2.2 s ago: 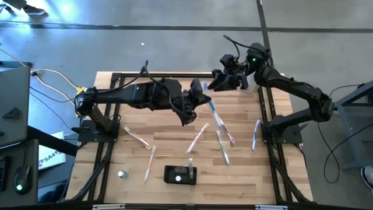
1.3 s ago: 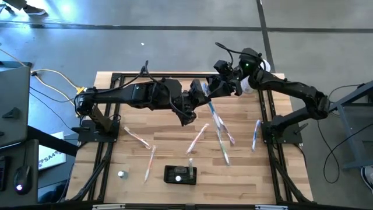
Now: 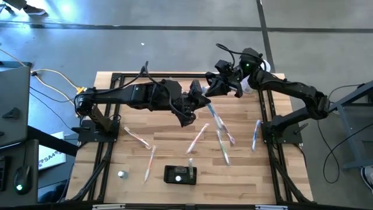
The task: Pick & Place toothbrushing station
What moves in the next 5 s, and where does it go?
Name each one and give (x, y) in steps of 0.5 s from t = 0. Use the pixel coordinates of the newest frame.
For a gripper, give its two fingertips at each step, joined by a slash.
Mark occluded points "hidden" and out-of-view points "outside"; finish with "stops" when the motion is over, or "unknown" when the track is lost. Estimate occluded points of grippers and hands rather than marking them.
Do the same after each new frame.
blue toothbrush in clear wrapper: (212, 109) (213, 110) (213, 104) (213, 98) (212, 92) stops
robot's left gripper: (210, 99)/(209, 102) (210, 100)/(209, 102) (212, 99)/(208, 105) (205, 95)/(202, 102) (201, 89)/(201, 98) (200, 77)/(202, 86) (209, 79)/(210, 89) (214, 85)/(215, 94) (213, 86)/(214, 95) (209, 85)/(211, 93) (210, 88)/(210, 89)
robot's right gripper: (205, 96)/(205, 96) (205, 96)/(205, 96) (206, 87)/(206, 87) (208, 79)/(208, 79) (216, 83)/(216, 83) (215, 85)/(215, 85) (213, 85)/(213, 85) stops

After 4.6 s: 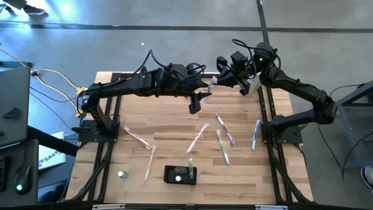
blue toothbrush in clear wrapper: (210, 90) (211, 93) (212, 96) (211, 100) (201, 108) (185, 119) (168, 130) (150, 141) (141, 127) (136, 109) (145, 107)
robot's left gripper: (210, 86)/(211, 92) (210, 88)/(210, 89) (210, 89)/(211, 90) (215, 101)/(215, 102) (202, 108)/(202, 109) (180, 133)/(180, 135) (156, 138)/(157, 139) (153, 144)/(154, 145) (146, 126)/(147, 127) (139, 108)/(140, 109) (154, 107)/(154, 109)
robot's right gripper: (211, 83)/(211, 83) (212, 84)/(212, 84) (220, 86)/(217, 82) (224, 90)/(217, 81) (238, 98)/(228, 88) (246, 103)/(234, 94) (258, 108)/(246, 97) (254, 105)/(242, 95) (252, 110)/(240, 100) (249, 112)/(237, 102) (241, 111)/(232, 99)

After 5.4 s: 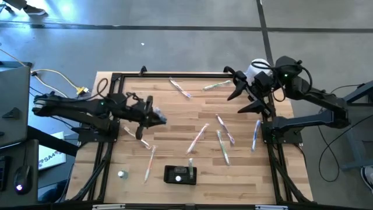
blue toothbrush in clear wrapper: (161, 116) (157, 138) (165, 150) (169, 157) (174, 163) (168, 167) (167, 166) (168, 167) stops
robot's left gripper: (167, 120)/(166, 121) (163, 143)/(163, 144) (169, 153)/(169, 154) (176, 161)/(175, 162) (176, 165)/(176, 166) (169, 165)/(169, 167) (168, 164)/(169, 166) (170, 166)/(170, 167) (172, 167)/(172, 168) stops
robot's right gripper: (237, 112)/(227, 100) (234, 112)/(224, 100) (235, 112)/(225, 100) (242, 119)/(230, 109) (244, 124)/(231, 114) (241, 121)/(229, 111) stops

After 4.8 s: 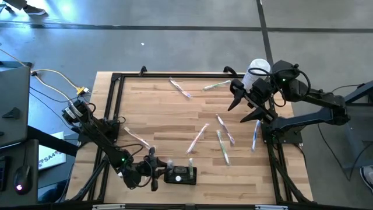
robot's left gripper: (172, 166)/(172, 169) (171, 166)/(172, 169) (171, 161)/(171, 166) (170, 157)/(171, 163) (170, 157)/(171, 163) (166, 151)/(167, 157) (154, 136)/(155, 142) (152, 132)/(152, 139) (152, 134)/(152, 141) (153, 139)/(152, 146) (152, 141)/(152, 147)
robot's right gripper: (239, 121)/(228, 111) (239, 121)/(228, 111) (239, 121)/(228, 111) (240, 122)/(228, 112) (241, 123)/(229, 113) (244, 125)/(231, 115) (254, 135)/(242, 131) (248, 129)/(252, 124) (250, 114)/(259, 113) (250, 128)/(260, 126) (248, 134)/(257, 133)

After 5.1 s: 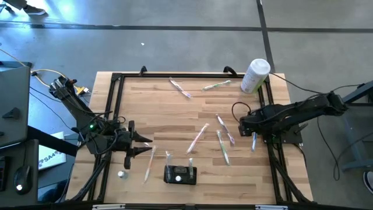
purple toothbrush in clear wrapper: (226, 129) (226, 129) (226, 129) (226, 129) (226, 129) (226, 129) (226, 129) (226, 124) (224, 119) (219, 117) (207, 116)
robot's left gripper: (153, 142)/(152, 148) (153, 142)/(152, 148) (153, 142)/(152, 148) (152, 147)/(151, 153) (152, 148)/(151, 154) (152, 148)/(151, 154) (152, 148)/(151, 154) (152, 149)/(151, 154) (152, 148)/(151, 154) (153, 134)/(151, 136) (164, 121)/(162, 119)
robot's right gripper: (247, 135)/(257, 133) (242, 135)/(250, 132) (228, 137)/(234, 133) (226, 133)/(233, 128) (224, 133)/(231, 128) (224, 135)/(231, 130) (226, 135)/(230, 132) (233, 131)/(233, 131) (228, 120)/(228, 120) (221, 116)/(221, 116) (210, 110)/(210, 110)

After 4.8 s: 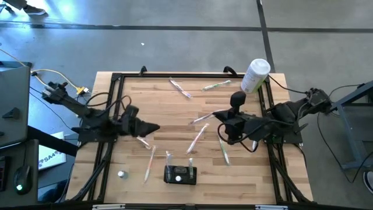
purple toothbrush in clear wrapper: (210, 116) (202, 116) (197, 117) (195, 118) (190, 120) (187, 119) (185, 115) (184, 114) (183, 114) stops
robot's left gripper: (160, 127)/(158, 126) (175, 119)/(172, 117) (184, 117)/(182, 114) (186, 122)/(185, 119) (186, 122)/(185, 118) (186, 121)/(185, 118) (186, 120)/(184, 117) (186, 121)/(185, 118) (186, 120)/(185, 119) stops
robot's right gripper: (213, 114)/(213, 114) (207, 108)/(207, 108) (203, 111)/(203, 111) (200, 111)/(200, 111) (194, 113)/(194, 113) (191, 111)/(191, 111) (190, 107)/(190, 107) (189, 107)/(189, 107) (189, 106)/(189, 106) (189, 106)/(189, 106) (193, 112)/(193, 108)

